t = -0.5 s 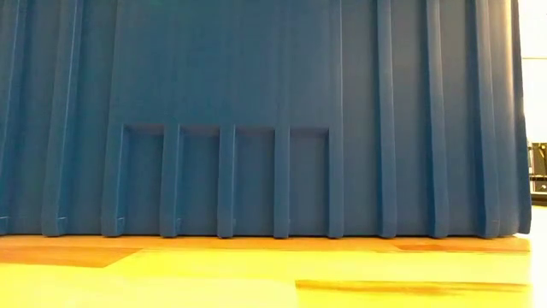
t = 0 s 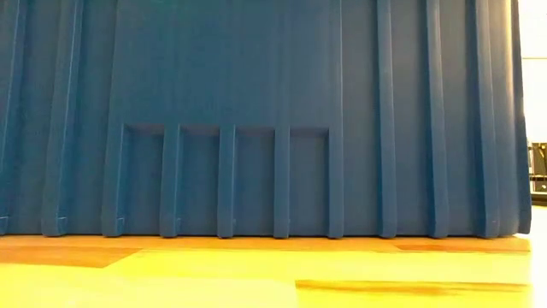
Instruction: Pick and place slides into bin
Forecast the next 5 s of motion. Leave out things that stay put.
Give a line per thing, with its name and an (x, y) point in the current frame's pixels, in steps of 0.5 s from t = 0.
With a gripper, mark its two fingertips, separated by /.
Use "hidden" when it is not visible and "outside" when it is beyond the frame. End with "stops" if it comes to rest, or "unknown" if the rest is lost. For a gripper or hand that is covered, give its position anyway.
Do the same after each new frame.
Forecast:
blue plastic bin: (256, 115) (256, 115) (256, 115) (256, 115) (256, 115) (256, 115) (256, 115) (256, 115) (244, 115) (236, 115) (236, 115)

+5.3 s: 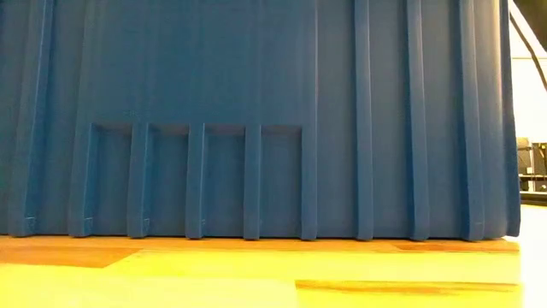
black robot gripper: outside outside outside outside outside (520, 48)/(530, 44) (505, 51)/(516, 46) (483, 68)/(494, 62) outside outside outside

